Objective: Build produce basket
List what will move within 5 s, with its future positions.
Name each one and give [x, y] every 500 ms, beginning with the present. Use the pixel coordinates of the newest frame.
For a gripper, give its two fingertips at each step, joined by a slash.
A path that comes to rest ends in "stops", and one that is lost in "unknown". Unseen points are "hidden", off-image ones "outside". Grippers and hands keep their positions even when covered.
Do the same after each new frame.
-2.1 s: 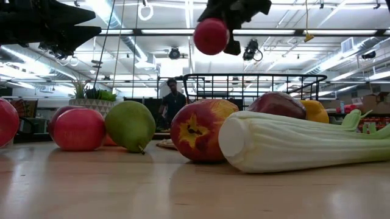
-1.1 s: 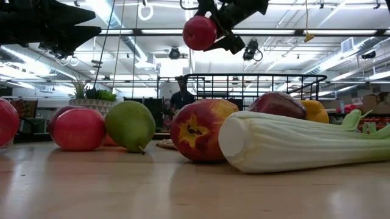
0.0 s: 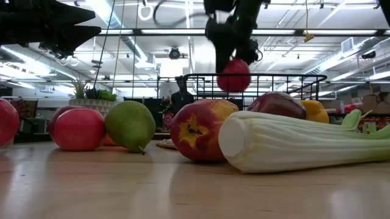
round red apple: [233, 76] [239, 102] [232, 109] hidden hidden hidden hidden hidden hidden hidden hidden
robot's right gripper: [218, 75]/[232, 82] [223, 106]/[237, 103] [219, 117]/[231, 110] [227, 126]/[239, 116] [230, 129]/[242, 119] [227, 116]/[239, 108] [233, 79]/[246, 77] [256, 30]/[263, 45] [248, 33]/[251, 63] [220, 58]/[194, 70] [225, 91]/[187, 91]

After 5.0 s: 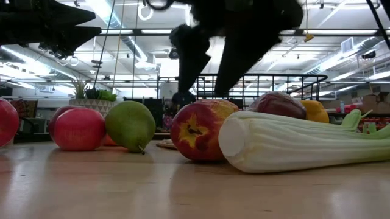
red-yellow pomegranate: [206, 130] [207, 130] [207, 130] [204, 130] [203, 130] [202, 130] [200, 124] [188, 81] [192, 51] [208, 30] [224, 20]
dark red onion: [277, 120] [277, 120] [278, 120] [279, 120] [282, 120] [285, 120] [285, 120] [283, 119] stops
robot's right gripper: [225, 91]/[187, 91] [228, 103]/[183, 99] [246, 120]/[193, 113] [240, 120]/[192, 115] [238, 119]/[191, 114] [252, 146]/[207, 137] [238, 138]/[203, 130] [222, 103]/[197, 103] [213, 49]/[197, 56] [241, 46]/[229, 54] [251, 28]/[244, 35]

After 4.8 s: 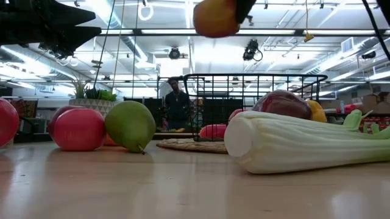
red-yellow pomegranate: [217, 17] [234, 25] [245, 29] [241, 31] [253, 41] [261, 47] [258, 41] [257, 39] [257, 42] [256, 48] [255, 54]
robot's right gripper: [241, 23]/[233, 33] [253, 34]/[249, 40] [260, 44]/[257, 49] [248, 39]/[246, 45] [268, 64]/[266, 68] [265, 55]/[265, 61] [264, 51]/[264, 60] [254, 36]/[260, 52] [251, 41]/[262, 57] [259, 67]/[269, 81] [254, 56]/[261, 71]

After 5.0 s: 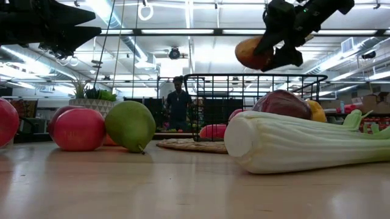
red-yellow pomegranate: [255, 53] [253, 51] [253, 51] [256, 53] [256, 67] [241, 60] [222, 55] [212, 85] [210, 110] [211, 121] [211, 121]
robot's right gripper: [253, 54]/[261, 70] [252, 52]/[258, 66] [255, 59]/[256, 61] [264, 72]/[252, 59] [267, 84]/[251, 70] [248, 79]/[239, 63] [230, 75]/[231, 74] [221, 91]/[222, 94] [226, 109]/[227, 110] [228, 96]/[230, 97] [216, 49]/[217, 54]

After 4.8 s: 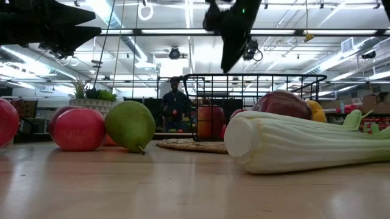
oblong red mango: [217, 133] [217, 133] [217, 133] [217, 133] [217, 133] [217, 133] [217, 133] [217, 133] [215, 129] [204, 104] [202, 67]
robot's right gripper: [222, 67]/[225, 72] [214, 52]/[220, 56] [215, 92]/[226, 94] [211, 115]/[218, 116] [207, 112]/[217, 116] [212, 120]/[224, 124] [211, 124]/[222, 127] [217, 132]/[225, 133] [218, 131]/[224, 131] [203, 102]/[209, 104] [203, 53]/[206, 60]

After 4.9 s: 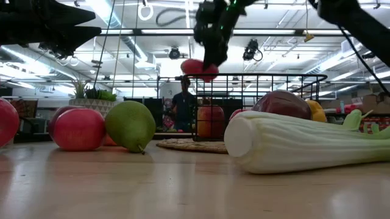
oblong red mango: [200, 70] [209, 57] [219, 45] [227, 35] [233, 36] [238, 36] [240, 44] [230, 33] [221, 15] [224, 45] [249, 73]
robot's right gripper: [203, 67]/[207, 73] [218, 9]/[216, 26] [234, 40]/[231, 42] [239, 38]/[233, 23] [246, 23]/outside [249, 33]/[242, 7] [247, 54]/[250, 50] [240, 41]/[246, 60] outside/[223, 28] [225, 38]/[227, 56] [257, 67]/[259, 77]

